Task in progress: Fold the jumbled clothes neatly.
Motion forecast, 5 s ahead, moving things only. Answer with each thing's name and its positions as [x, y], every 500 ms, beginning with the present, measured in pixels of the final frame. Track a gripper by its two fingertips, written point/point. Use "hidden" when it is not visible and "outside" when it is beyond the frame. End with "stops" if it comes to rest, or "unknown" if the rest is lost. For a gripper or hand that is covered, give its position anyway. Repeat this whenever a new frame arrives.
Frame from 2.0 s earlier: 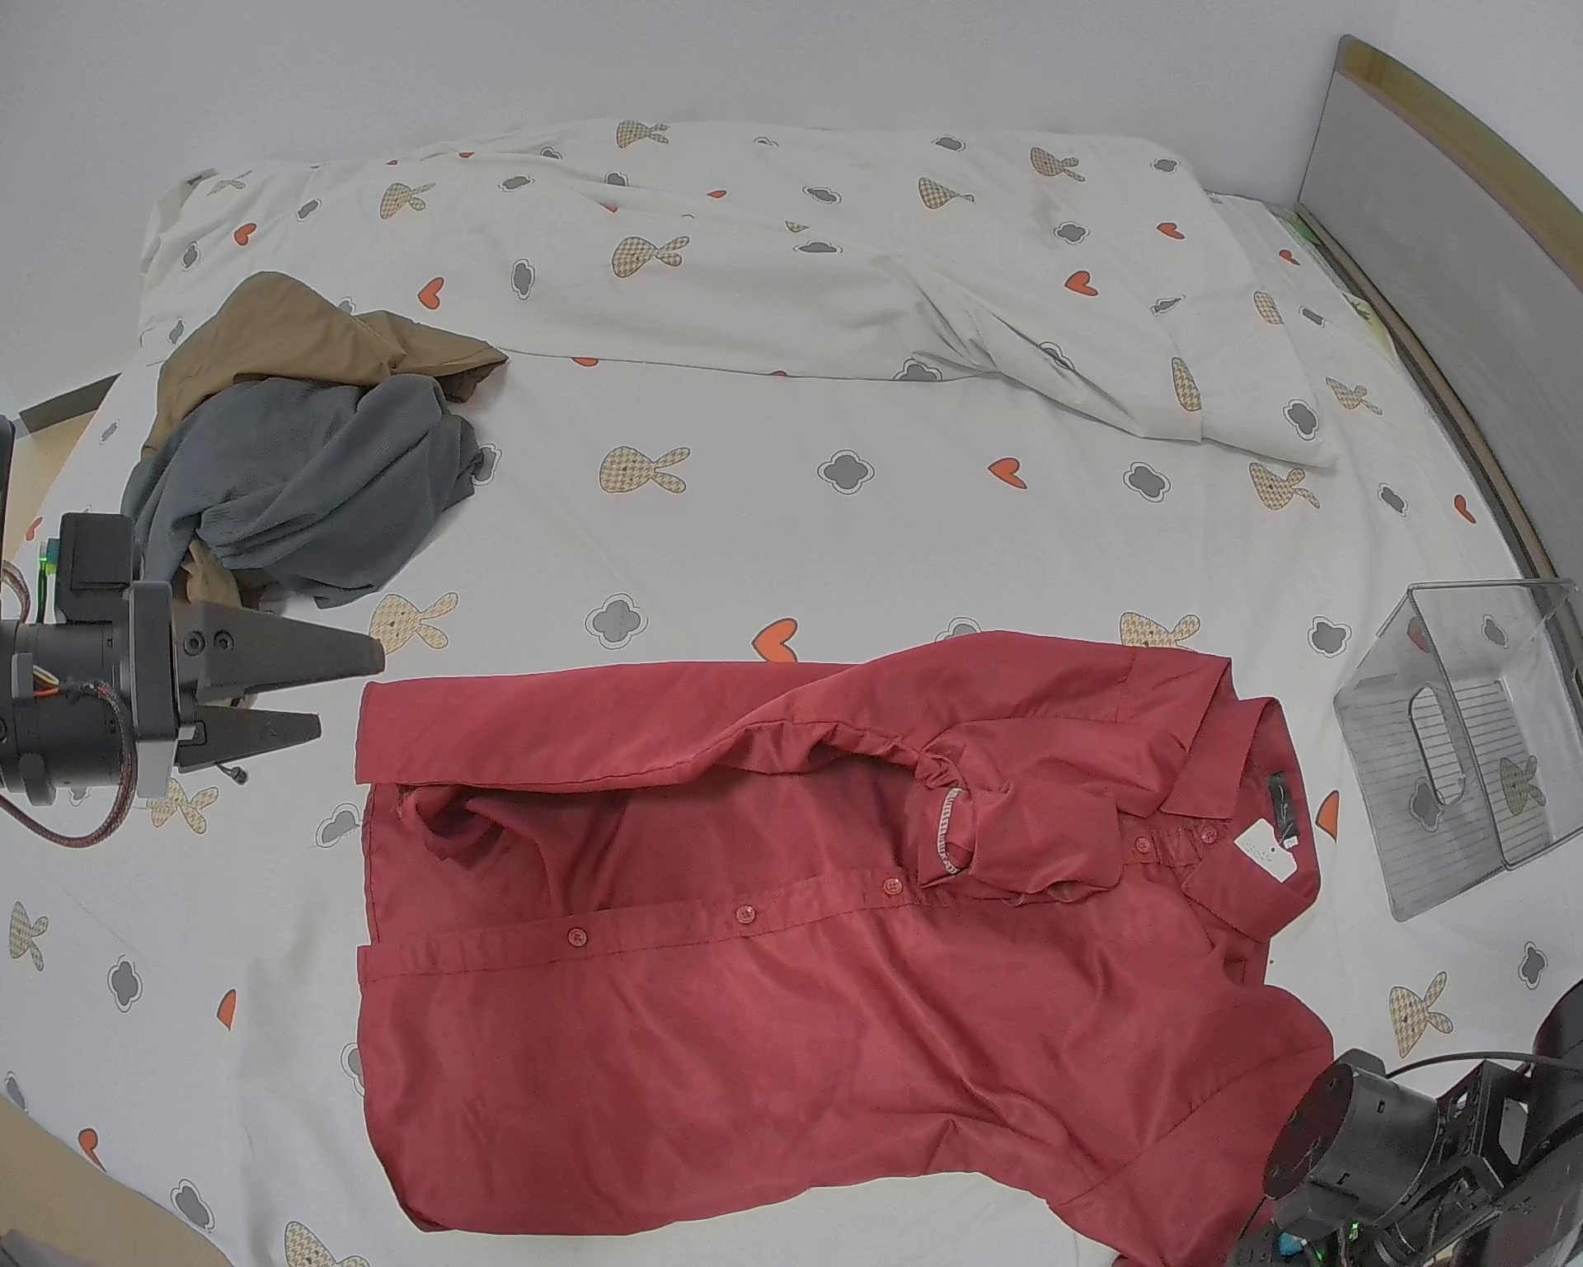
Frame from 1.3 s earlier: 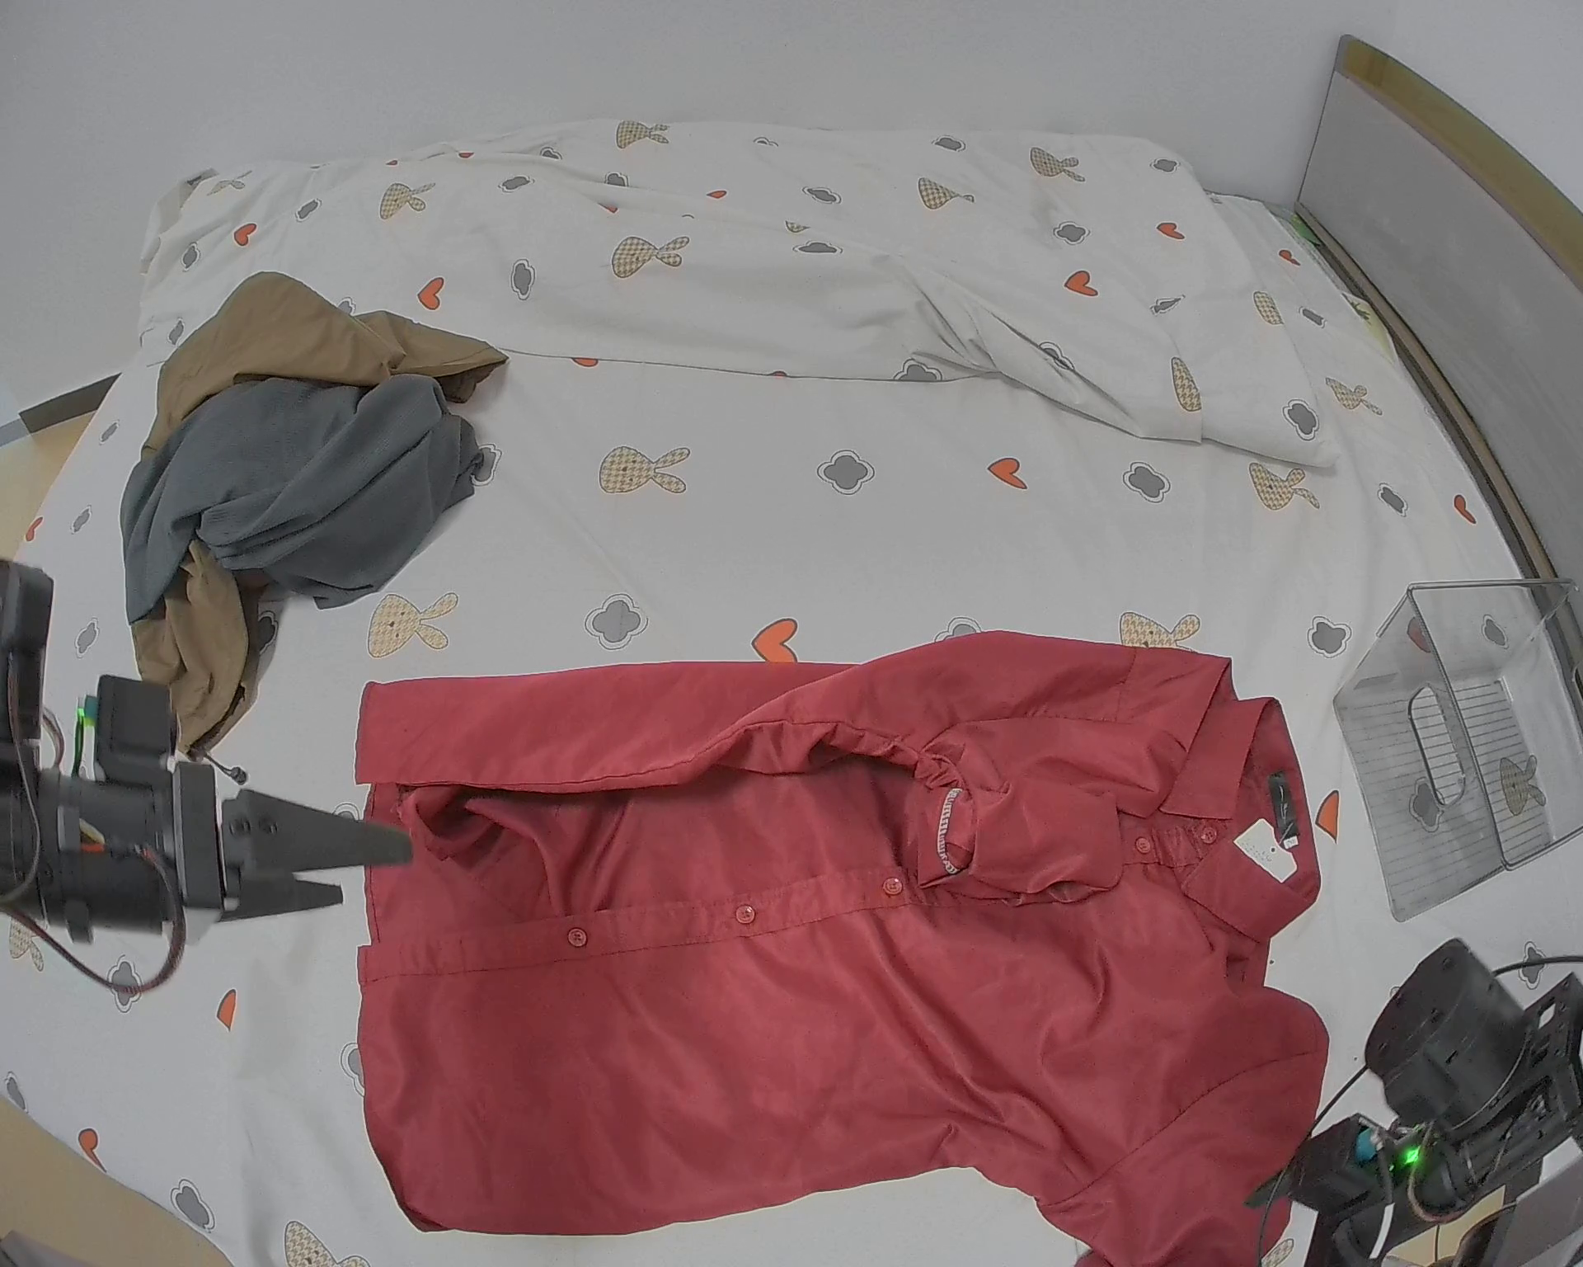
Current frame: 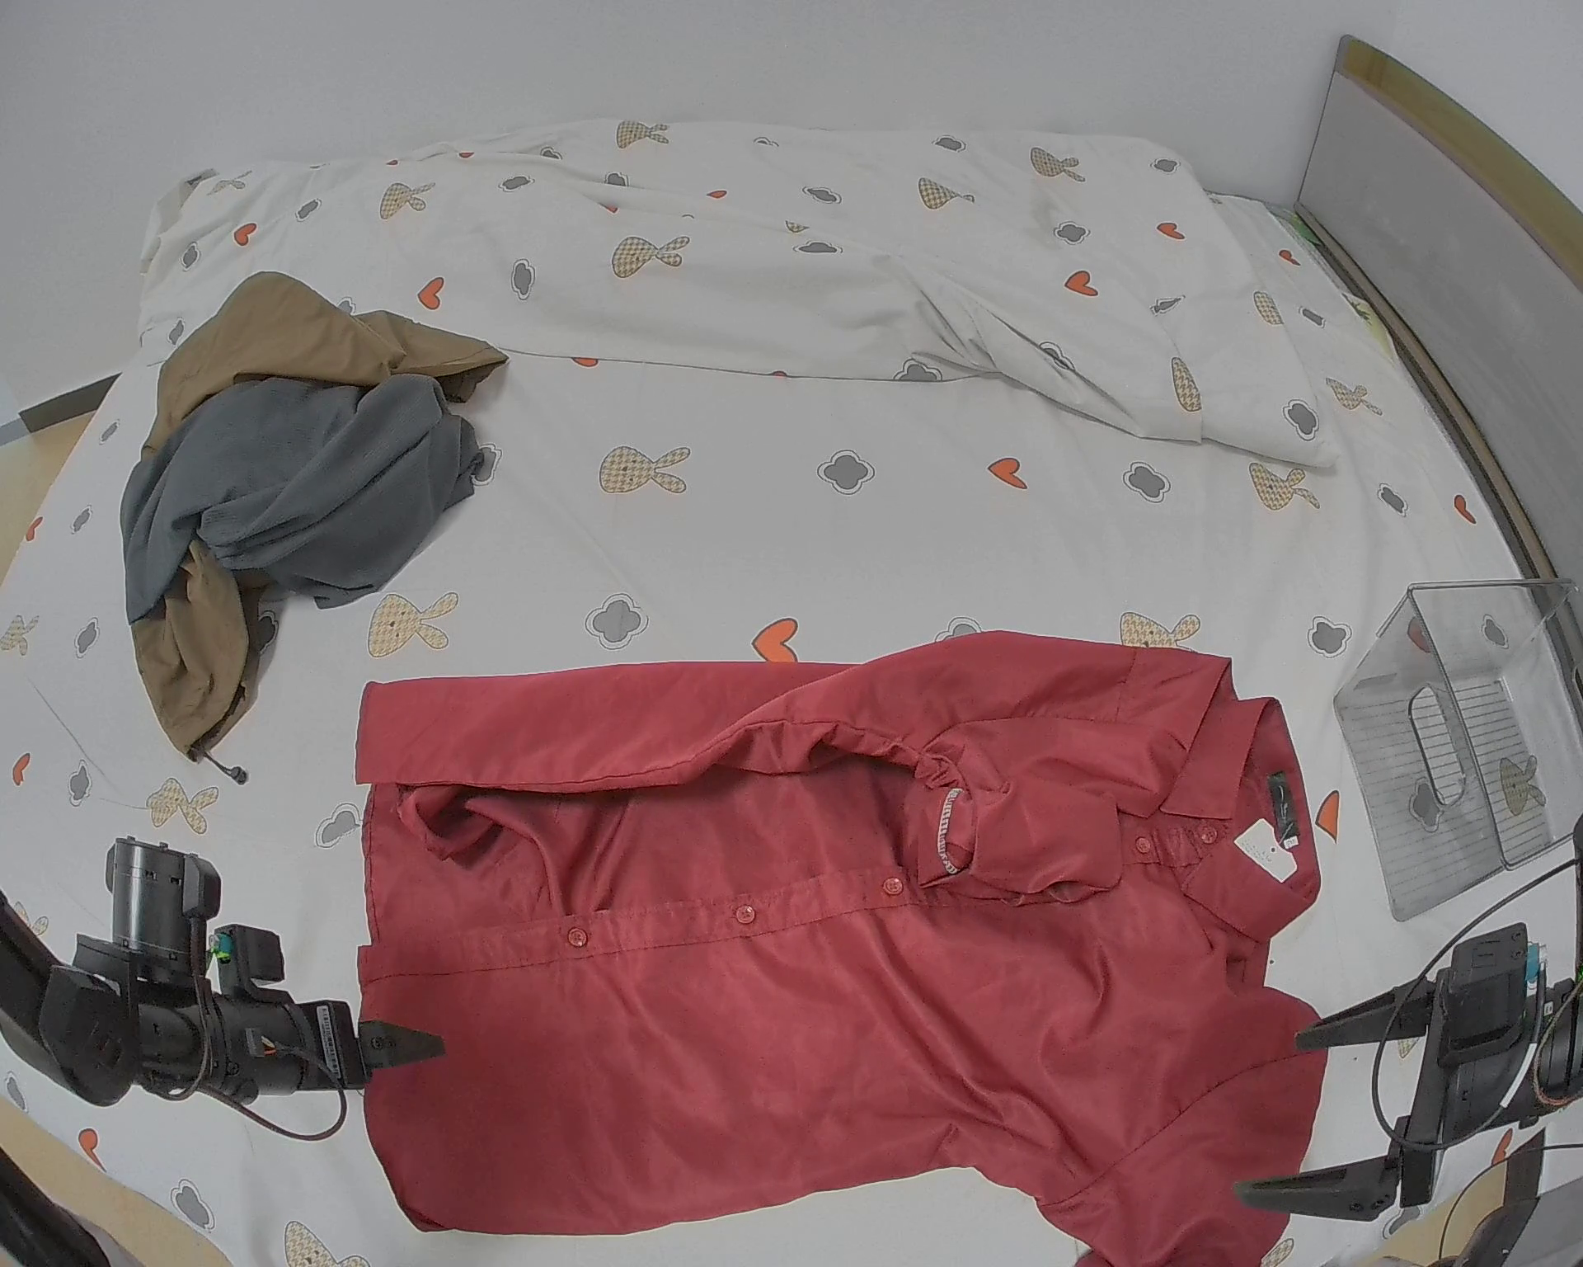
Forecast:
red button-up shirt: [839, 948] [839, 948] [826, 937] [814, 927] stops
robot's left gripper: [353, 1046]/[445, 1037] [410, 1014]/[436, 1009] [389, 975]/[393, 974] [340, 909]/[343, 907] [333, 930]/[339, 928] [250, 881]/[327, 841] [271, 736]/[344, 675] [318, 704]/[392, 624] [326, 710]/[400, 631] [331, 714]/[406, 636] [334, 717]/[410, 640]
robot's right gripper: [1243, 1184]/[1305, 1037] [1243, 1175]/[1305, 1031] [1241, 1178]/[1304, 1035] [1239, 1179]/[1303, 1037] [1221, 1142]/[1290, 1018] [1225, 1029]/[1302, 938] [1160, 797]/[1261, 767] [1046, 758]/[1148, 786] [1001, 788]/[1106, 826] [994, 835]/[1119, 823] [994, 912]/[1125, 829]

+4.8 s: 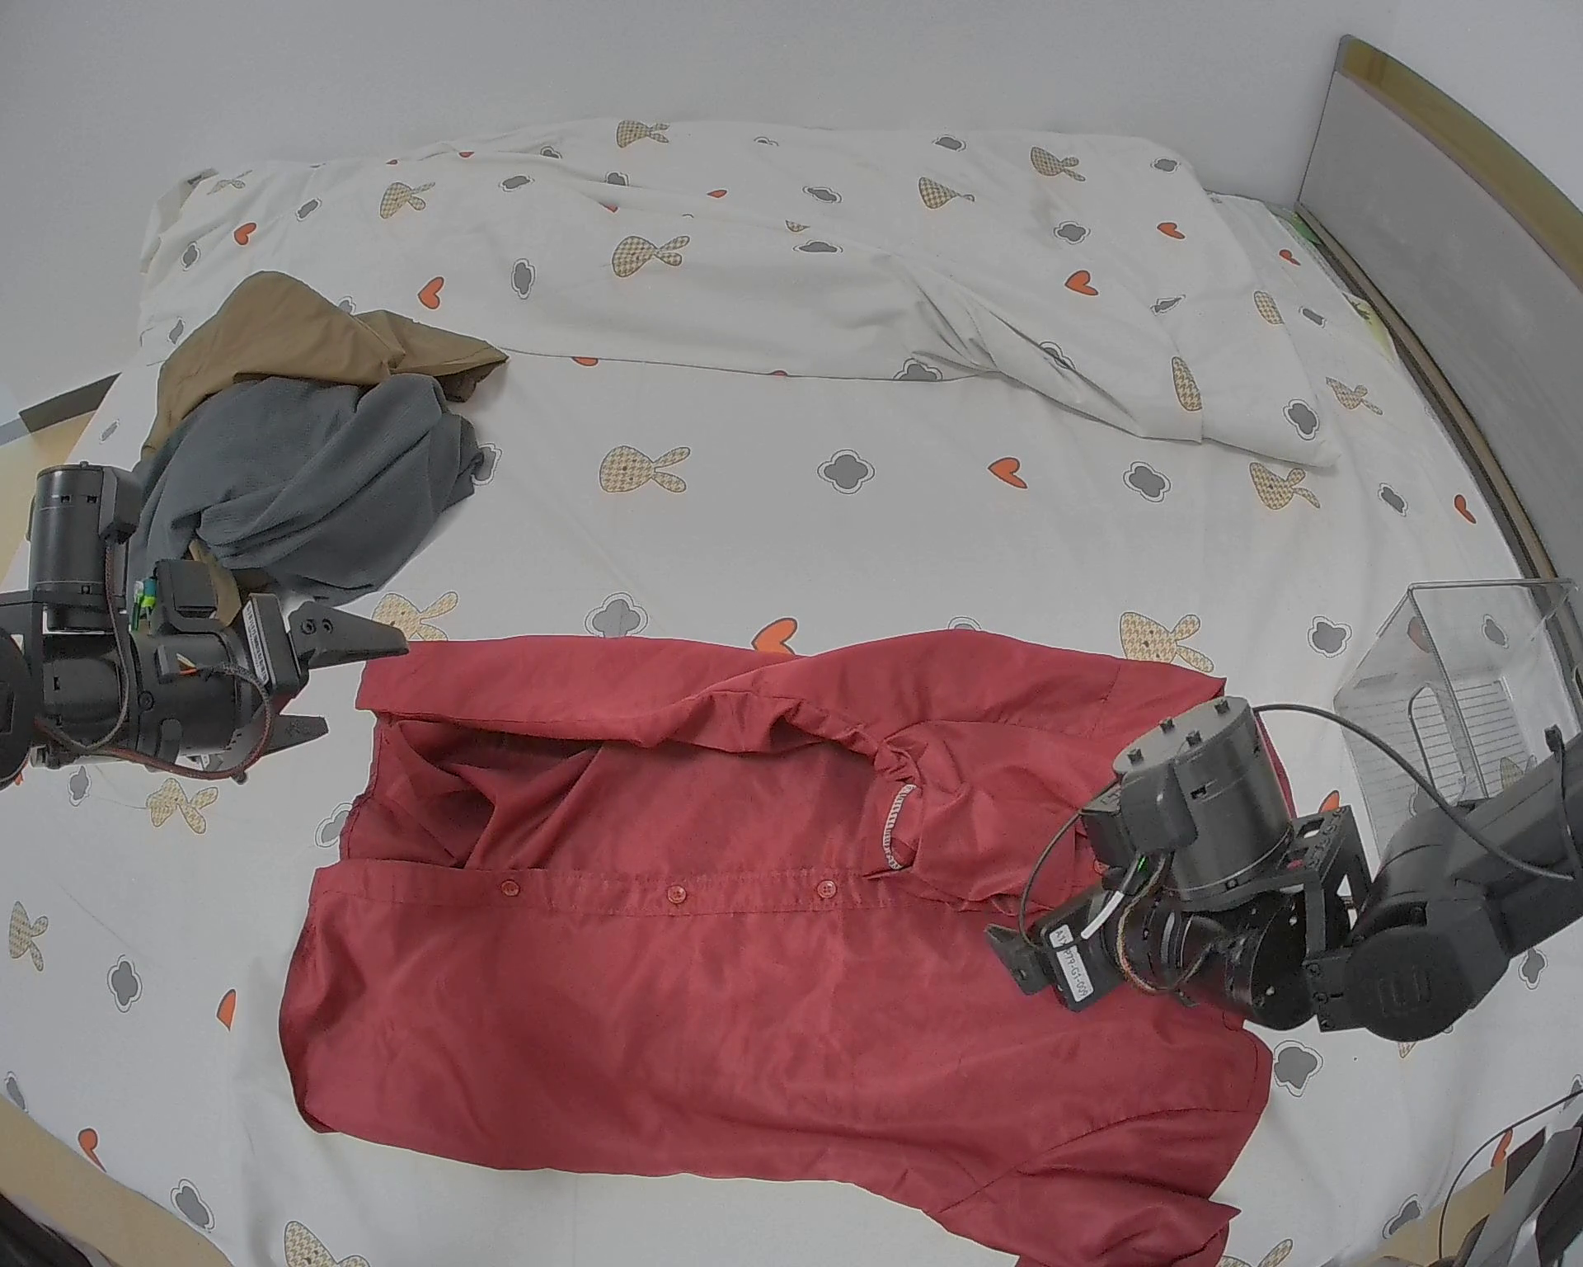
red button-up shirt: [806, 921] [806, 921] [806, 916] [809, 901] [811, 895] stops
robot's left gripper: [332, 716]/[407, 638] [334, 718]/[410, 640] [336, 718]/[412, 641] [344, 724]/[421, 649] [346, 729]/[424, 656] [350, 734]/[429, 662] [355, 738]/[434, 667] [357, 739]/[437, 669] [357, 738]/[437, 668] [357, 738]/[436, 667] [376, 769]/[463, 724]
robot's right gripper: [998, 916]/[1129, 839] [988, 892]/[1112, 813] [1046, 780]/[1059, 774] [1078, 623]/[1089, 620] [1075, 515]/[1086, 514] [999, 499]/[1123, 496] [1061, 413]/[1182, 453] [982, 548]/[1086, 601] [947, 569]/[1039, 636] [934, 530]/[1023, 597] [946, 553]/[1026, 618]

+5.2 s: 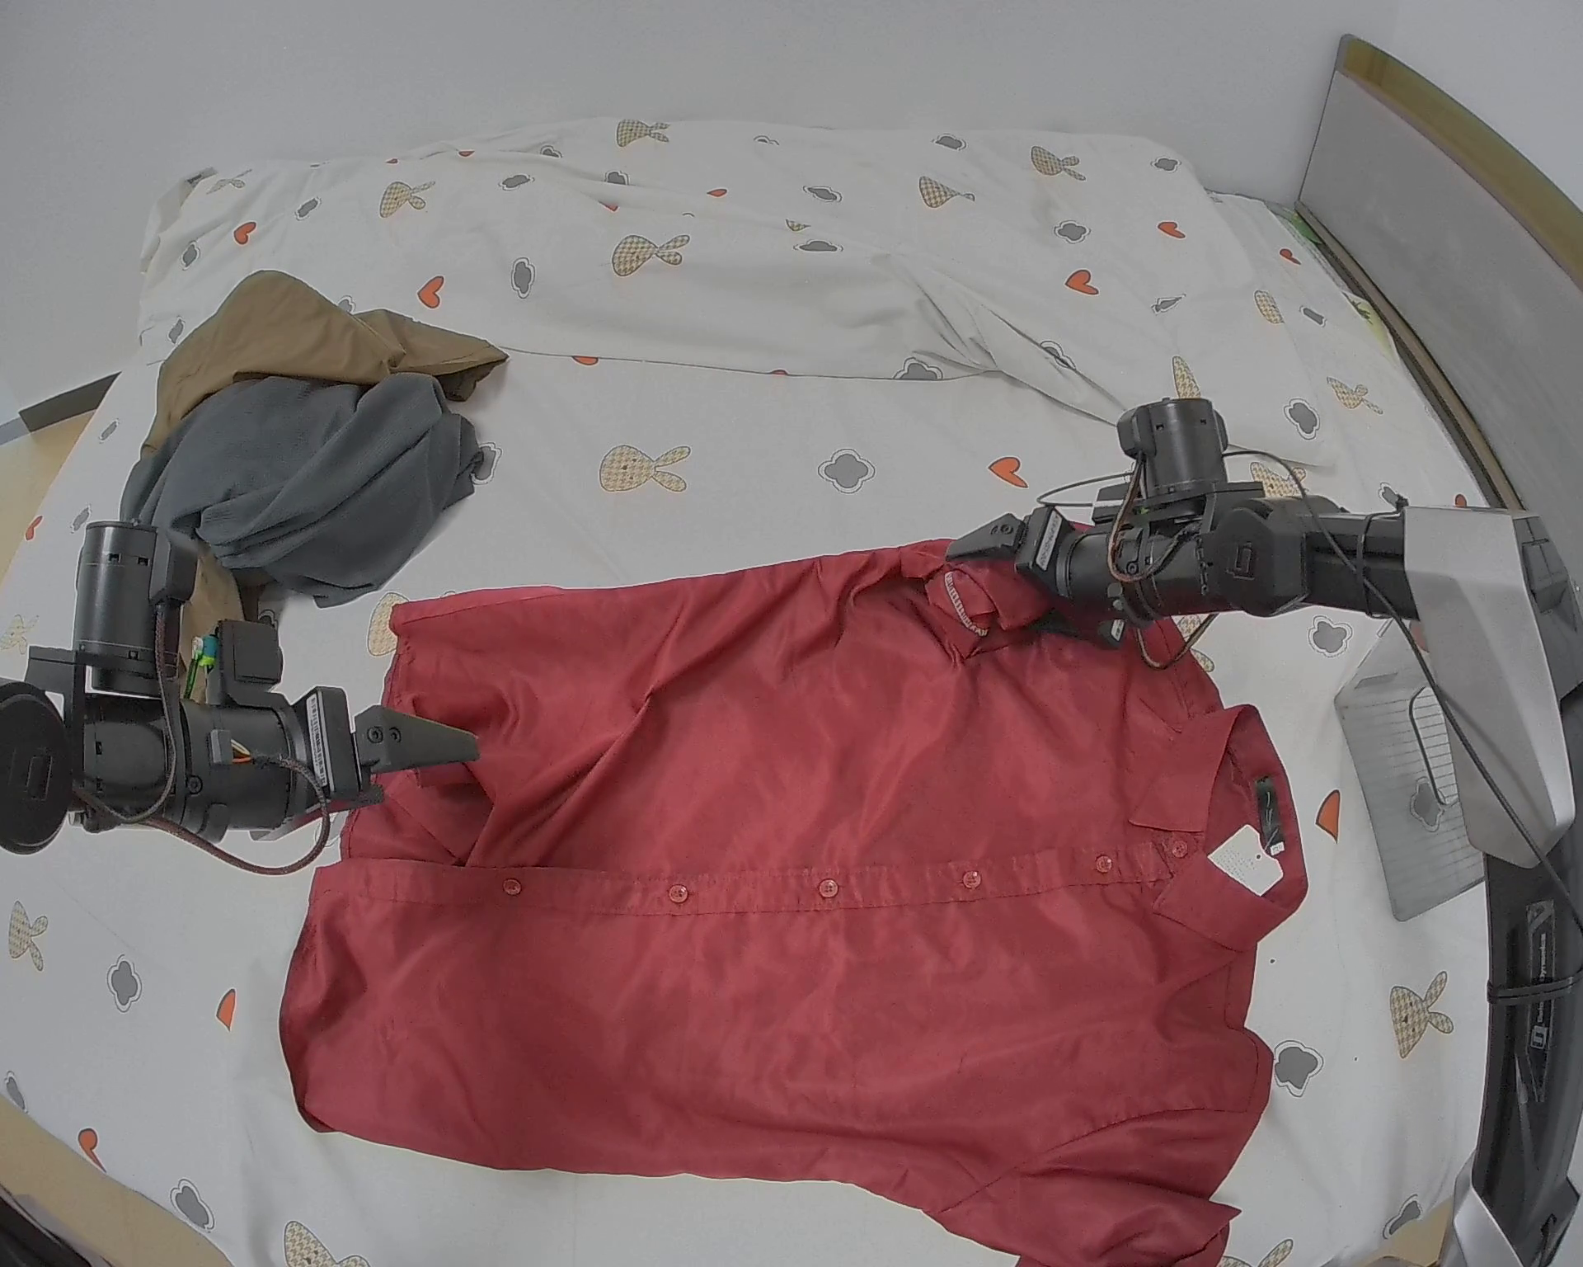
robot's left gripper: [391, 784]/[480, 741] [400, 796]/[490, 755] [403, 796]/[494, 757] [411, 800]/[503, 763] [412, 799]/[504, 763] [412, 800]/[504, 764] [412, 802]/[504, 766] [420, 810]/[513, 776] [443, 824]/[538, 797] stops
robot's right gripper: [956, 542]/[1034, 610] [987, 336]/[1067, 417] [990, 472]/[1079, 515] [986, 651]/[1090, 658] [966, 655]/[1074, 661] [983, 602]/[1099, 597] [971, 539]/[1087, 542] [1034, 414]/[1148, 441] [1000, 434]/[1115, 457] [1020, 512]/[1135, 532] [1109, 468]/[1221, 520]

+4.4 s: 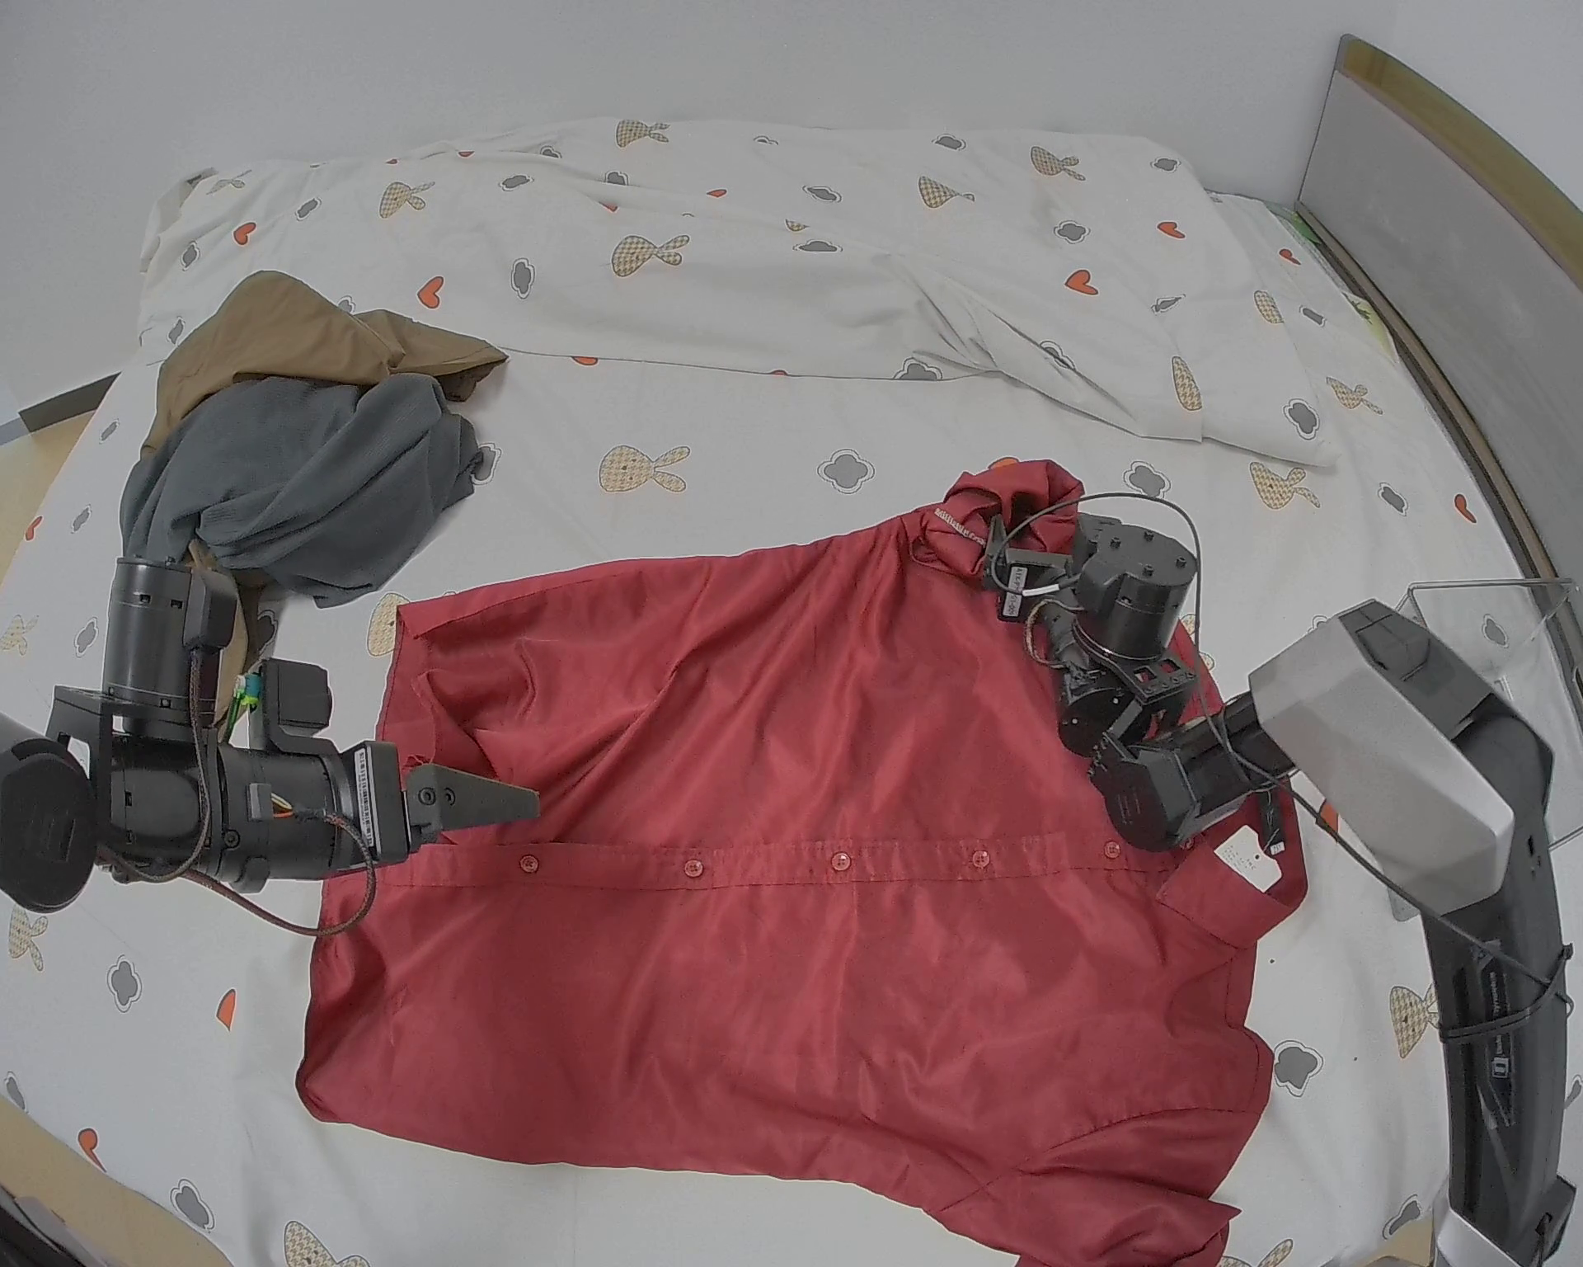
robot's left gripper: [442, 823]/[537, 796] [442, 826]/[538, 800] [415, 748]/[508, 716] [437, 689]/[523, 652] [452, 680]/[535, 643] [389, 655]/[472, 624] [427, 634]/[510, 608] [472, 615]/[496, 609] [448, 550]/[452, 548] [436, 537]/[440, 536] [426, 555]/[454, 549]
robot's right gripper: [1005, 511]/[1120, 528] [1091, 468]/[1206, 513] [1187, 486]/[1285, 554] [1292, 505]/[1366, 579] [1314, 502]/[1384, 578] [1316, 501]/[1386, 578] [1316, 504]/[1386, 580] [1311, 519]/[1382, 592] [1305, 530]/[1377, 601] [1298, 541]/[1372, 610] [1294, 551]/[1368, 617]

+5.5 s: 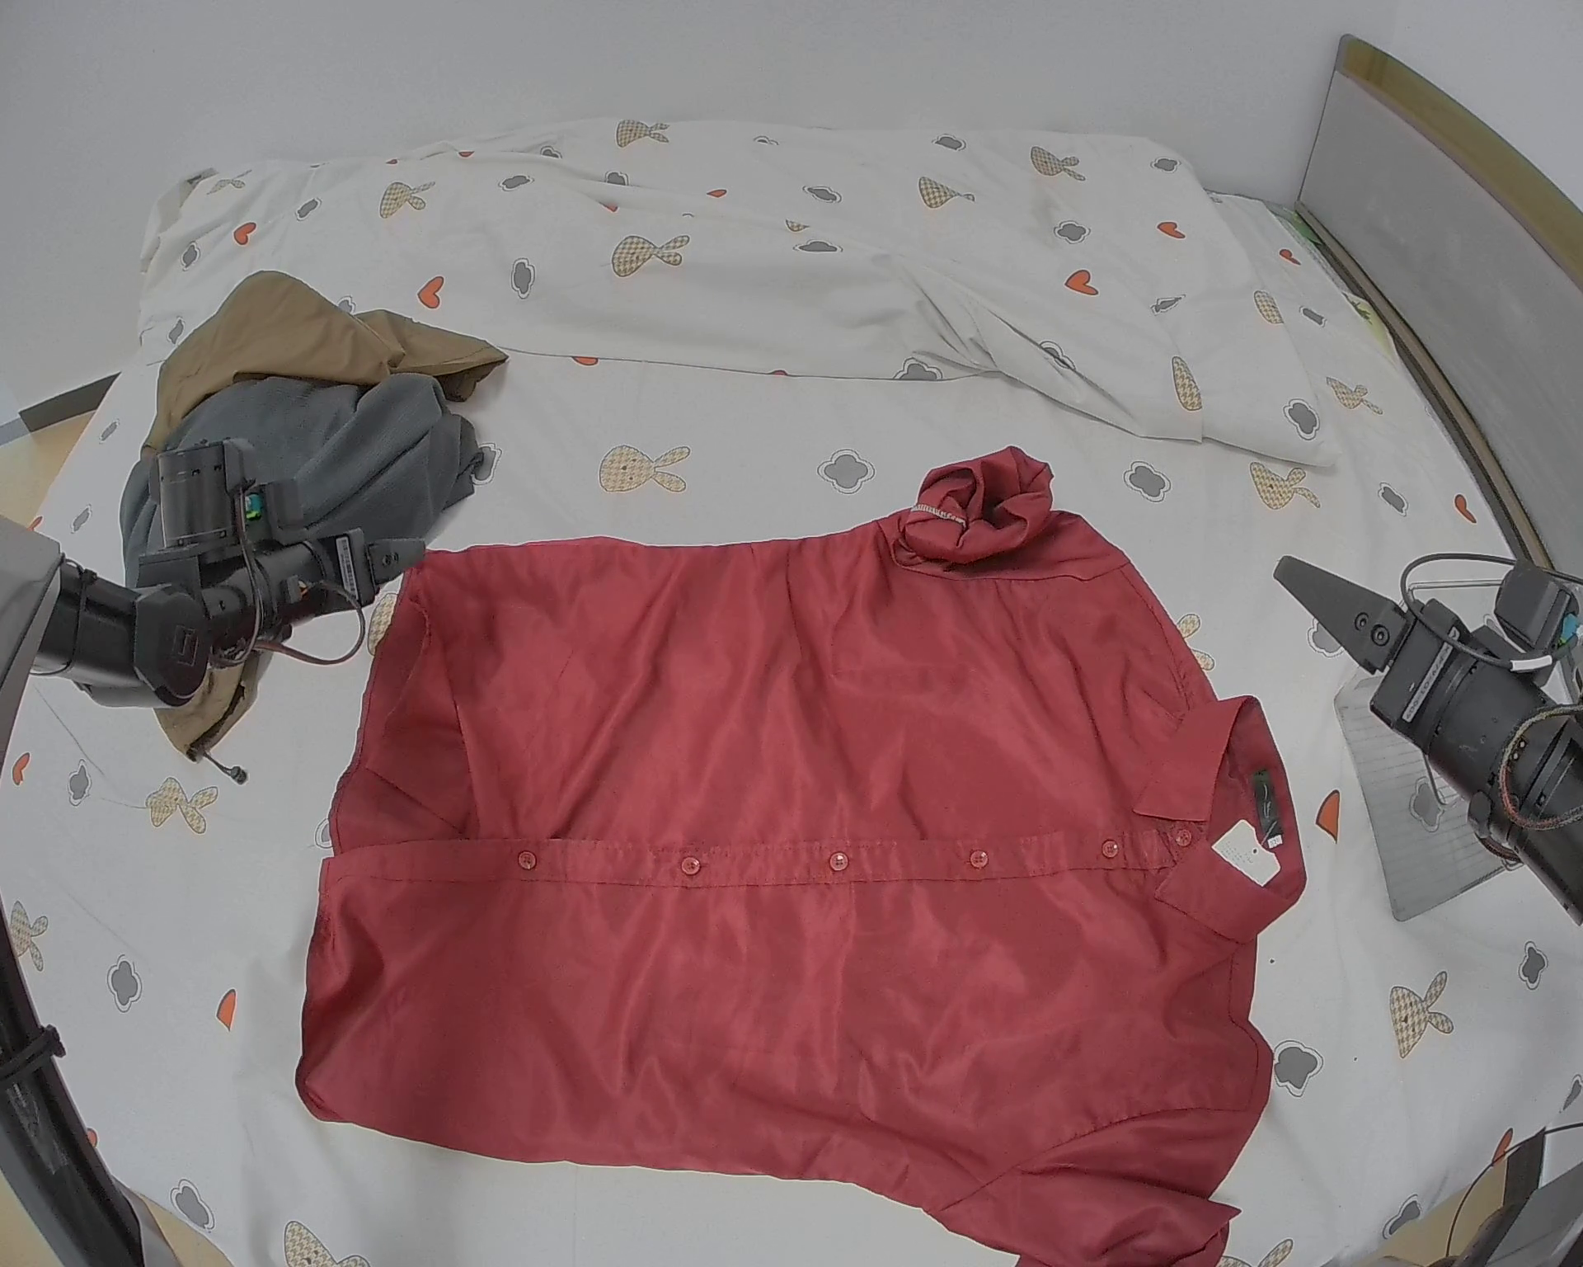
robot's left gripper: [334, 563]/[424, 546] [403, 642]/[481, 621] [435, 644]/[438, 643] [360, 682]/[364, 681] [315, 696]/[372, 678] [223, 685]/[304, 648] [237, 784]/[333, 742] [247, 1000]/[366, 1081] [226, 970]/[348, 1089] [253, 941]/[376, 1057] [255, 944]/[377, 1059]
robot's right gripper: [1293, 554]/[1368, 620] [1294, 554]/[1368, 620] [1291, 557]/[1366, 622] [1280, 573]/[1356, 634] [1271, 585]/[1349, 645] [1273, 585]/[1351, 644] [1209, 757]/[1311, 783] [1172, 1251]/[1274, 1106] outside/[1152, 1254] outside outside

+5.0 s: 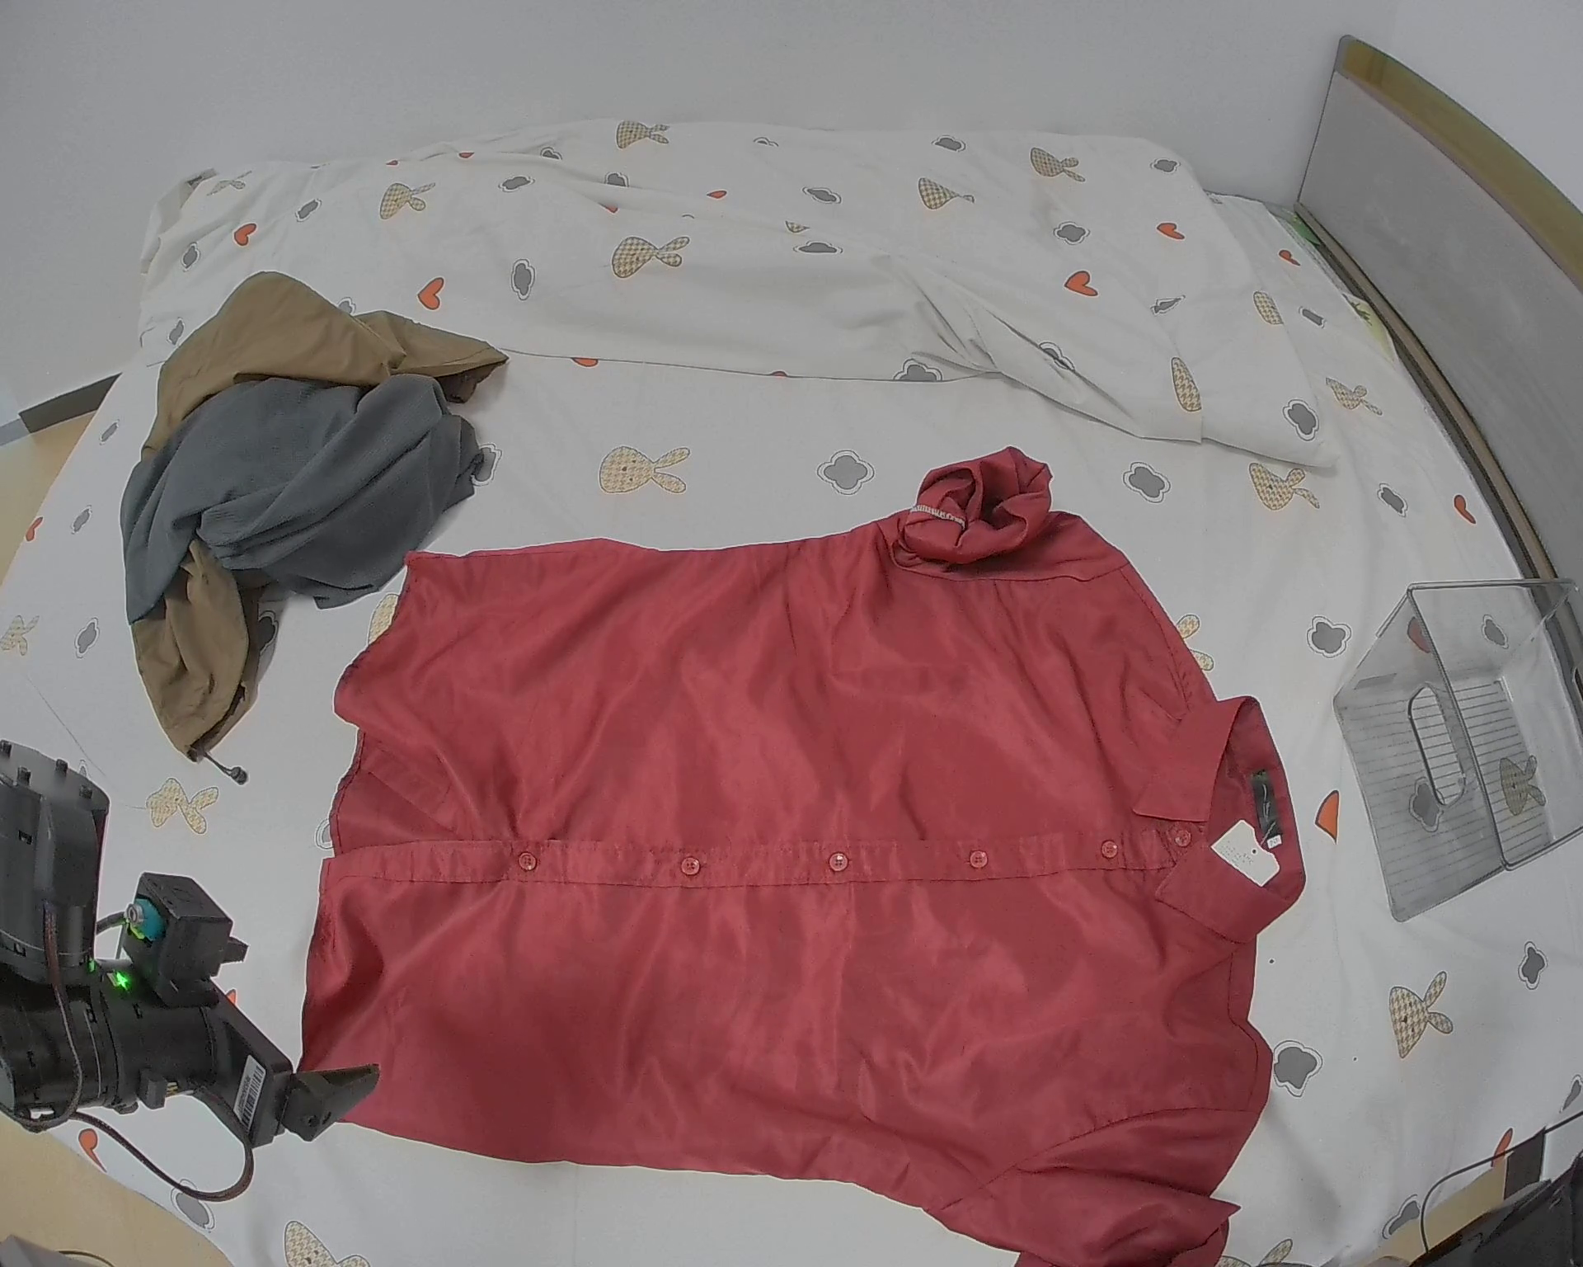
robot's right gripper: outside outside/[1124, 1251] outside/[1138, 1197] outside/[1146, 1149] outside/[1095, 1244] outside outside/[1130, 1222] outside/[1137, 1152] outside/[1144, 1139] [1068, 1214]/[1148, 1081] [1080, 1176]/[1171, 1040]

